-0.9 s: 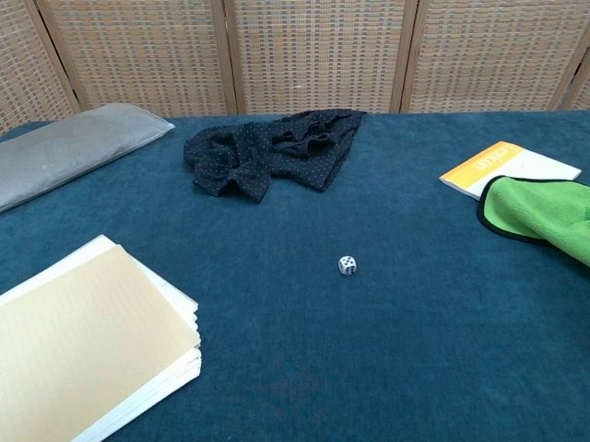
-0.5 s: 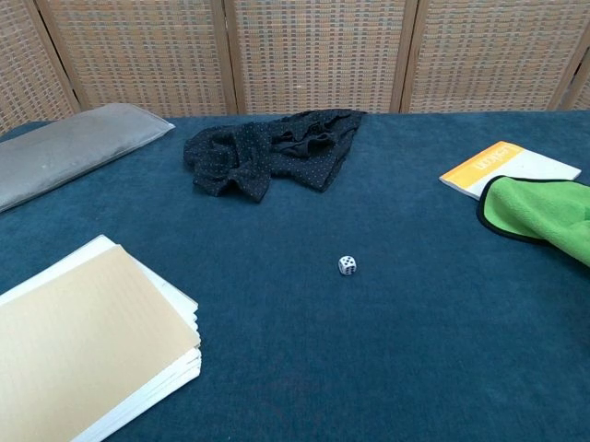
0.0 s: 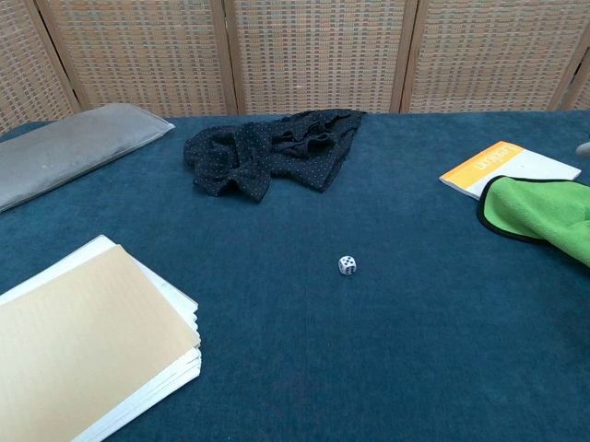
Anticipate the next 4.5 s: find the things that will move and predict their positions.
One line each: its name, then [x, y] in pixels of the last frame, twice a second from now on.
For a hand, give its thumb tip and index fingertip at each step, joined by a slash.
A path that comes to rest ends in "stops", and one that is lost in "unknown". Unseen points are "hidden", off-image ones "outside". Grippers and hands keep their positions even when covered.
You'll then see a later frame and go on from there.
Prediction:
small white die: [347, 265] [347, 265] [347, 265] [347, 265] [347, 265] [346, 267] [346, 242] [369, 228] [370, 200] [359, 199]
silver robot hand: outside [491, 255]/[448, 187] [414, 269]/[389, 220] [363, 278]/[349, 242] [358, 278]/[348, 250] [352, 277]/[348, 258] [351, 251]/[348, 234] [383, 207]/[370, 183] [415, 213]/[384, 160] [475, 239]/[426, 149]

